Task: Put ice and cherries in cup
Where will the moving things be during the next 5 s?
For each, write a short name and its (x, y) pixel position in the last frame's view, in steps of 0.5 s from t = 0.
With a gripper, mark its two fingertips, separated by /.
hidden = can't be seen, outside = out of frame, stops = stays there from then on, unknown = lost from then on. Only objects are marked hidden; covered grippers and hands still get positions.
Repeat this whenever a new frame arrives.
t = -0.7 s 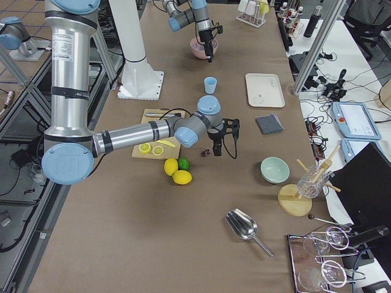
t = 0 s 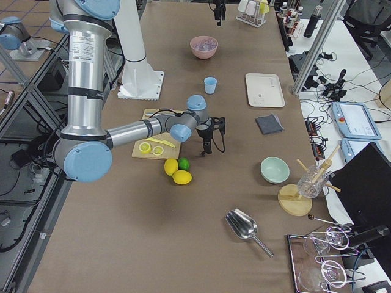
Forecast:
dark red cherries: (205, 153) (205, 153) (205, 153) (207, 151) (209, 148) (212, 139) (218, 112) (219, 95) (217, 87) (215, 78) (213, 75)
robot's left gripper: (224, 23)/(220, 28) (227, 5)/(222, 10) (226, 3)/(221, 9) (226, 4)/(222, 9) (226, 4)/(222, 10) outside/(225, 4) outside/(223, 2) outside outside/(218, 1) stops
robot's right gripper: (211, 140)/(210, 153) (205, 143)/(206, 155) (206, 146)/(209, 155) (208, 150)/(210, 154) (209, 152)/(209, 152) (216, 141)/(216, 141) (224, 115)/(224, 116) (220, 84)/(220, 85) (217, 76)/(216, 76) stops

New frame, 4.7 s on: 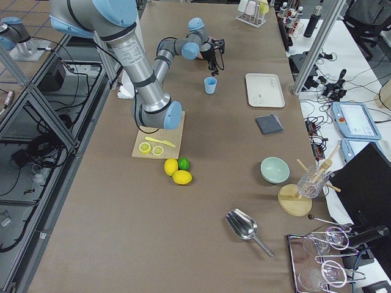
robot's left gripper: outside/(218, 2) outside/(218, 2) outside/(219, 2) outside/(219, 2) outside/(218, 2) outside outside outside stops
robot's right gripper: (217, 73)/(217, 73) (213, 77)/(213, 78) (212, 79)/(212, 79) (212, 77)/(212, 83) (216, 75)/(216, 85) (230, 88)/(233, 97) (235, 116)/(241, 129) (217, 168)/(221, 186) (207, 188)/(209, 209) (207, 184)/(209, 206) (197, 181)/(197, 203)

